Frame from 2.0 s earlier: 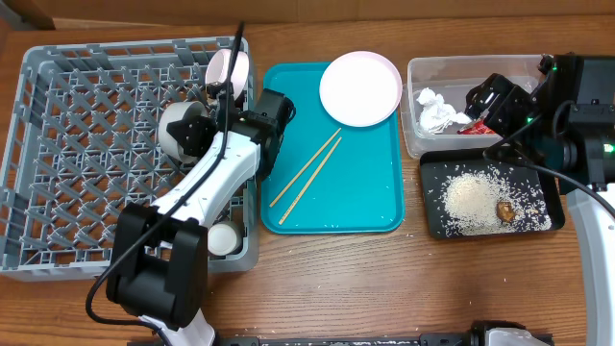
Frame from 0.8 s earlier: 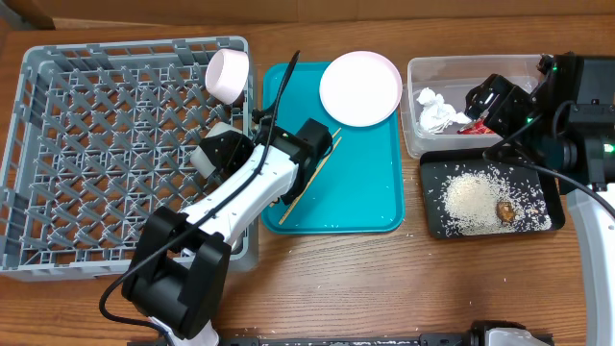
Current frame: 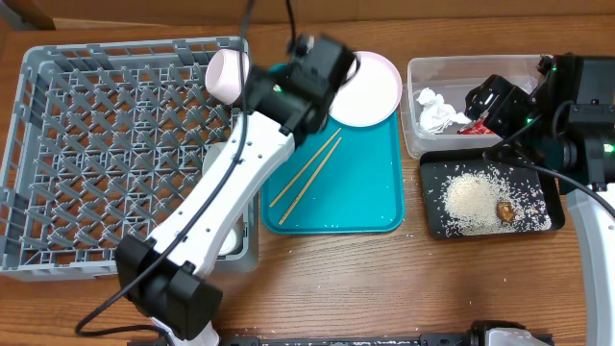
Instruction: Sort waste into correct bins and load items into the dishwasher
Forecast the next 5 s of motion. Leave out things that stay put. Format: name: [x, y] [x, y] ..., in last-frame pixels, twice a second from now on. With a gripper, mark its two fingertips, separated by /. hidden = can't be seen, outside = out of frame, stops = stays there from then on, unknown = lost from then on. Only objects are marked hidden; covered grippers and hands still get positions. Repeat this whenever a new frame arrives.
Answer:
pink plate: [360, 88] [360, 88] [364, 94] [348, 93] [259, 60] [169, 41] [146, 46] [155, 70] [168, 78] stops
robot's left gripper: [260, 80]/[309, 97] [307, 76]/[343, 77] [314, 104]/[334, 99] [324, 106]/[325, 106] [284, 53]/[284, 53] [124, 41]/[124, 41] [94, 38]/[94, 38] [130, 43]/[130, 43] [130, 49]/[157, 63] [165, 48]/[200, 58] [289, 104]/[314, 121]
robot's right gripper: [467, 97]/[511, 125] [466, 102]/[510, 130] [466, 106]/[510, 135] [464, 106]/[508, 135] [461, 106]/[504, 135] [460, 106]/[502, 134] stops

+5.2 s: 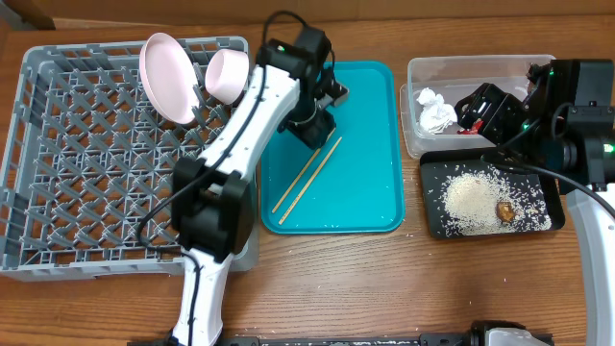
wooden chopstick: [304, 170] [304, 170] [304, 170] [300, 167] [280, 162] [221, 158] [192, 180] [205, 193] hidden [205, 192] [205, 192]
robot's left gripper: [302, 129]/[321, 144] [303, 149]/[318, 159] [304, 155]/[314, 160] [310, 153]/[310, 154] [306, 155]/[306, 155] [213, 114]/[213, 114] [186, 144]/[197, 143] [203, 124]/[223, 125] [301, 142]/[317, 150] [308, 166]/[322, 174] [312, 172]/[316, 174]

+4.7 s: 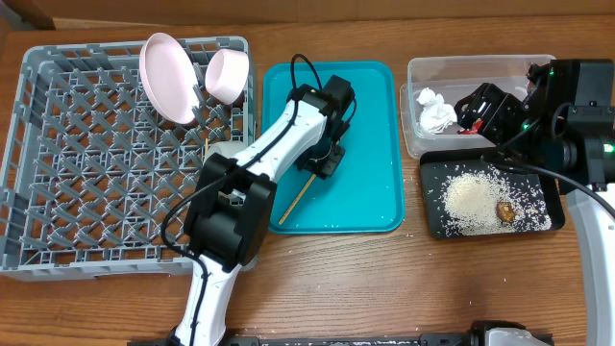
wooden chopstick: [310, 181] [310, 179] [271, 174] [212, 169] [205, 182] stops
robot's left gripper: [309, 168]/[322, 174] [315, 171]/[315, 172] [271, 118]/[271, 118] [205, 141]/[205, 141] [194, 153]/[214, 152] [185, 88]/[230, 87] [185, 70]/[247, 71] stops
robot's right gripper: [456, 107]/[497, 135] [456, 107]/[497, 135] [456, 107]/[497, 135] [456, 107]/[497, 135] [456, 107]/[497, 135] [456, 107]/[497, 135] [456, 107]/[497, 135] [478, 123]/[527, 140] [468, 177]/[516, 179] [458, 192]/[503, 194] [459, 191]/[505, 194]

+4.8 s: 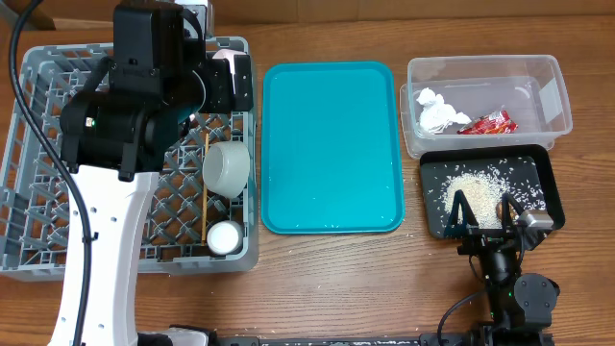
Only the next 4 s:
robot's left gripper: [186, 71]/[247, 72] [186, 71]/[247, 72] [183, 73]/[244, 75] [133, 113]/[197, 107] [151, 178]/[209, 177] [177, 197]/[230, 206] stops

